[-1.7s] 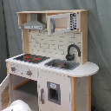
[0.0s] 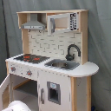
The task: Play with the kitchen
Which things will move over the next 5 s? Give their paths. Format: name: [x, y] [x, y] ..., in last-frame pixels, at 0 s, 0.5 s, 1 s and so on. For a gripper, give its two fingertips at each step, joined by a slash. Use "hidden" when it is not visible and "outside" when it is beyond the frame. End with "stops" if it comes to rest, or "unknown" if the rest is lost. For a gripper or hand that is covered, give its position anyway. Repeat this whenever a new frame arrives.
white oven door with window: [5, 97] [8, 98] [13, 99] [18, 98] [20, 97] [22, 96] [23, 95] stops
white robot gripper: outside outside [13, 92]/[14, 106] [22, 91]/[22, 104] [24, 89]/[24, 103] [29, 87]/[29, 100] [31, 86]/[31, 99] [31, 87]/[30, 100] [29, 89]/[28, 102] [26, 90]/[26, 104] [24, 91]/[24, 105]

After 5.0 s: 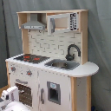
white robot gripper: [24, 91]/[24, 105] [21, 90]/[22, 103] [18, 88]/[20, 101] [15, 88]/[19, 101] [14, 88]/[18, 100] [12, 86]/[17, 98] [10, 81]/[16, 93] [10, 78]/[16, 90] [12, 76]/[19, 88] [16, 75]/[22, 87] [19, 73]/[25, 85]

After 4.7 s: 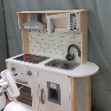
white robot gripper: [17, 74]/[23, 86] [20, 72]/[25, 84] [21, 69]/[25, 81] [19, 67]/[24, 78] [20, 68]/[25, 79] [22, 69]/[27, 80] [28, 69]/[33, 80] [28, 69]/[33, 79] [29, 70]/[32, 77] [29, 70]/[32, 76] [29, 70]/[31, 75]

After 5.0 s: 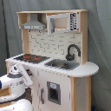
white robot gripper: [29, 70]/[31, 75] [28, 70]/[32, 75] [28, 70]/[32, 74] [28, 71]/[32, 74] [27, 71]/[32, 73] [27, 72]/[33, 73] [27, 73]/[32, 72] [27, 73]/[32, 72] [27, 73]/[32, 72] [26, 72]/[33, 72] [25, 71]/[33, 73]

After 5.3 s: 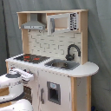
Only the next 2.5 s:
white robot gripper: [25, 70]/[33, 74] [24, 70]/[32, 75] [21, 70]/[29, 76] [18, 71]/[25, 76] [16, 72]/[23, 77] [15, 72]/[22, 78]

